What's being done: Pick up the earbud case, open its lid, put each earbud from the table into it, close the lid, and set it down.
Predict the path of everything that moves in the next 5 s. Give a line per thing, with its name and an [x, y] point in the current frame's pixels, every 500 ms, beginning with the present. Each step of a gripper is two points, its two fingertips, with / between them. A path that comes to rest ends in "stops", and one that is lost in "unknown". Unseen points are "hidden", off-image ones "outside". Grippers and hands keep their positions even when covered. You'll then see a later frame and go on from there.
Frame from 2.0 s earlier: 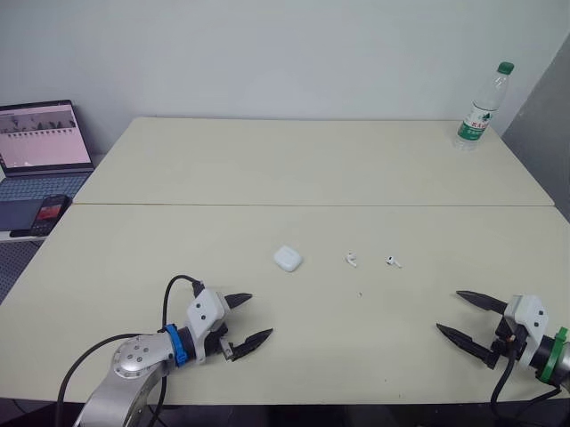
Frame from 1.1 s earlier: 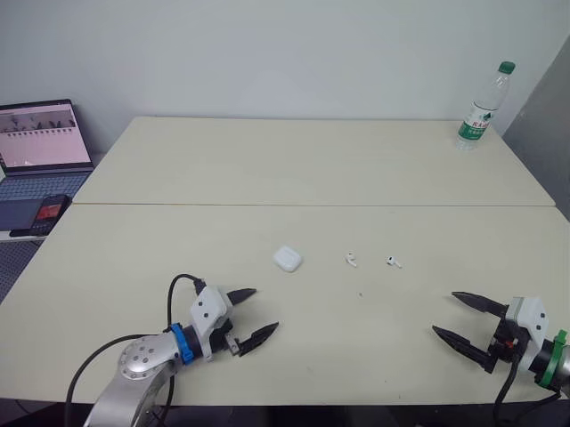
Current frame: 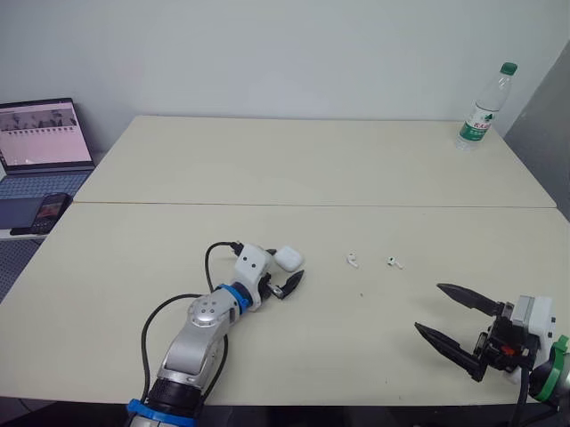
white earbud case: [288, 259] [296, 262] [343, 232] [351, 232] [351, 233] [372, 230] [378, 260] [367, 279] [365, 285] [366, 282] [365, 280]
left gripper: [277, 251]/[305, 270] [285, 254]/[307, 269] [331, 222]/[353, 247] [340, 220]/[359, 249] [340, 222]/[362, 247] [333, 236]/[354, 266] [340, 254]/[351, 283] [350, 266]/[356, 297] [356, 275]/[361, 293] [358, 275]/[363, 287] [357, 272]/[363, 285]
right gripper: [436, 285]/[414, 323] [437, 284]/[413, 320] [372, 236]/[350, 243] [347, 235]/[336, 234] [356, 237]/[348, 234] [378, 234]/[370, 233] [385, 256]/[378, 265] [376, 269]/[368, 286] [374, 276]/[365, 293] [368, 267]/[363, 291] [378, 239]/[362, 270]

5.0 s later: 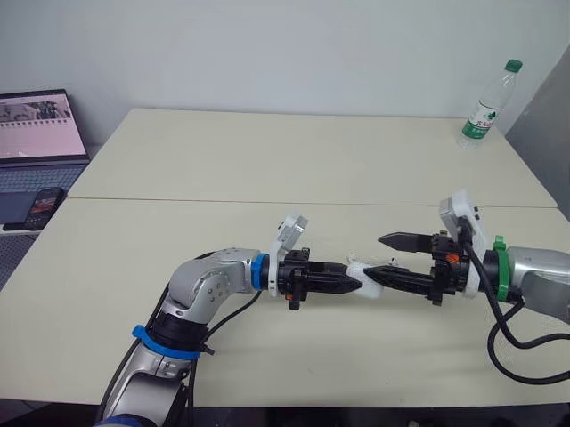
white earbud case: [365, 280] [365, 278] [363, 275] [326, 273] [298, 260] [291, 256] [291, 256] [299, 261] [309, 265] [311, 272] [311, 271]
white earbud: [352, 260] [352, 260] hidden [352, 260] [352, 260] hidden hidden [405, 301] [440, 313] [448, 316] [448, 316]
left gripper: [357, 272]/[363, 285] [358, 270]/[363, 281] [355, 271]/[360, 283] [321, 271]/[326, 283] [293, 258]/[299, 268] [286, 255]/[292, 265] [287, 254]/[292, 265] [294, 259]/[300, 270] [304, 263]/[310, 275] [305, 269]/[311, 282] [305, 268]/[312, 281]
right gripper: [378, 239]/[362, 270] [379, 248]/[364, 281] [400, 213]/[380, 237] [414, 247]/[390, 271] [372, 238]/[355, 268] [355, 243]/[345, 265] [351, 252]/[348, 263] [401, 294]/[402, 307] [432, 307]/[436, 320] [436, 297]/[446, 330] [438, 302]/[444, 326]

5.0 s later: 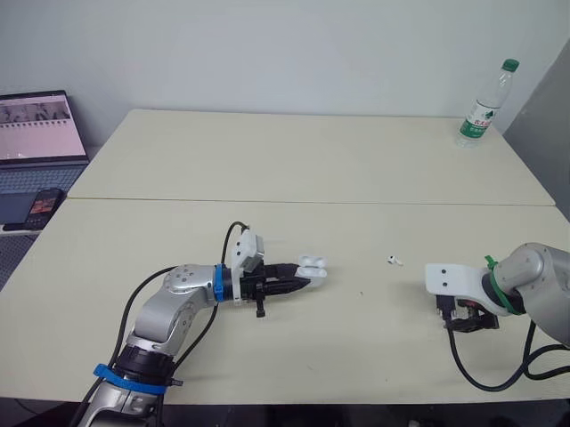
white earbud case: [311, 271] [315, 268] [322, 257] [331, 240] [352, 196] [353, 182] [356, 185] [356, 187] stops
white earbud: [448, 316] [446, 315] [413, 271] [383, 226] [368, 175] [358, 170] hidden [350, 182] [351, 184] [350, 185] hidden
left gripper: [305, 268]/[312, 281] [309, 265]/[315, 278] [315, 255]/[323, 268] [325, 239]/[334, 250] [346, 198]/[359, 205] [348, 185]/[362, 189] [348, 188]/[362, 195] [349, 189]/[363, 196] [349, 189]/[363, 196] [349, 189]/[363, 196] [347, 193]/[361, 200]
right gripper: [438, 302]/[444, 326] [439, 308]/[444, 323] [409, 266]/[409, 278] [382, 223]/[378, 231] [366, 173]/[361, 174] [358, 168]/[353, 168] [351, 178]/[345, 178] [353, 180]/[346, 179] [354, 181]/[347, 180] [354, 182]/[347, 182] [353, 181]/[337, 177]

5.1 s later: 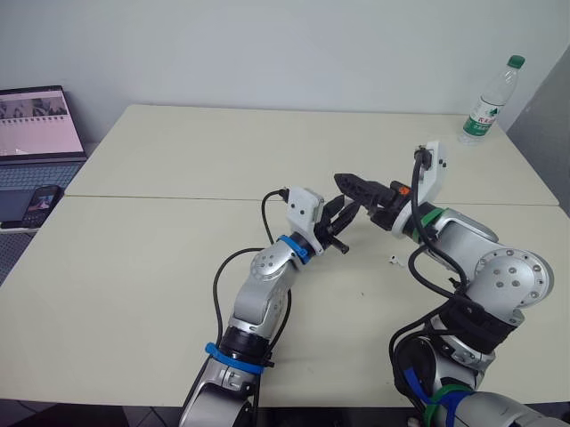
white earbud case: [354, 190] [347, 191] [327, 235] [318, 244] stops
white earbud: hidden [344, 193] [323, 237] [315, 246] stops
white earbud: [394, 262] [394, 262] [394, 262] [395, 261] [401, 266] [411, 282] [417, 291] [417, 291] [415, 288] [409, 279] [412, 281]
left gripper: [346, 194]/[361, 201] [341, 194]/[354, 201] [319, 236]/[331, 245] [310, 246]/[323, 255] stops
right gripper: [353, 181]/[334, 175] [387, 186]/[358, 192] [407, 230]/[385, 252] [400, 244]/[389, 266] [402, 255]/[398, 269] [416, 266]/[414, 294] [423, 271]/[424, 308] [420, 268]/[421, 304] [414, 260]/[416, 297] [411, 246]/[411, 283] [419, 254]/[412, 290]

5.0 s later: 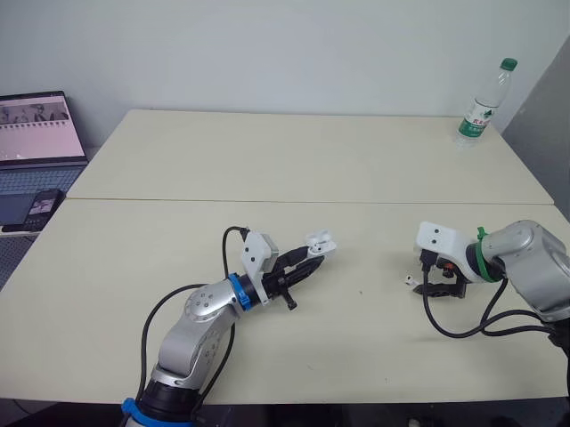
white earbud: [412, 281] hidden [411, 280] [414, 281] hidden hidden [421, 285] [450, 321] [450, 323] stops
right gripper: [419, 254]/[412, 290] [410, 265]/[406, 282] [408, 271]/[406, 278] [414, 273]/[409, 283] [412, 277]/[406, 285] [412, 277]/[407, 285] [420, 280]/[417, 288] [440, 317]/[446, 328] [442, 316]/[448, 331] [444, 314]/[450, 334] [446, 313]/[452, 337]

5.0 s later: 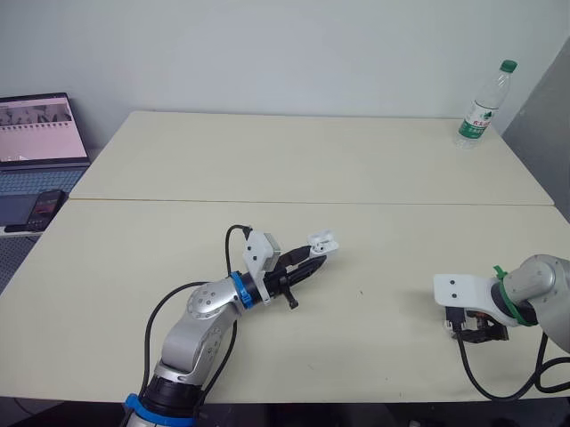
white earbud case: [323, 244] [323, 244] [323, 245] [322, 246] [323, 246] [324, 246] [349, 224] [368, 221] [369, 220] [366, 220] [361, 222]
white earbud: [320, 246] [320, 246] [320, 246] [319, 247] [320, 248] [321, 248] [344, 225] [364, 222] [364, 221] [362, 221] [356, 222]
white earbud: [451, 326] [445, 318] [445, 318] [438, 309] [428, 295] [418, 281] [379, 220] [372, 197] [375, 207] [374, 213] [366, 220]
left gripper: [314, 246]/[327, 255] [314, 246]/[327, 255] [314, 246]/[327, 256] [313, 247]/[326, 257] [314, 248]/[327, 258] [315, 248]/[328, 259] [340, 223]/[353, 233] [359, 220]/[373, 230] [360, 220]/[374, 230] [358, 220]/[372, 230] [353, 222]/[367, 231]
right gripper: [446, 313]/[452, 337] [444, 312]/[446, 322] [443, 312]/[445, 323] [437, 305]/[439, 315] [427, 292]/[427, 302] [417, 279]/[414, 289] [378, 213]/[372, 223] [372, 189]/[363, 200] [376, 200]/[367, 209] [380, 201]/[369, 214] [389, 195]/[364, 221]

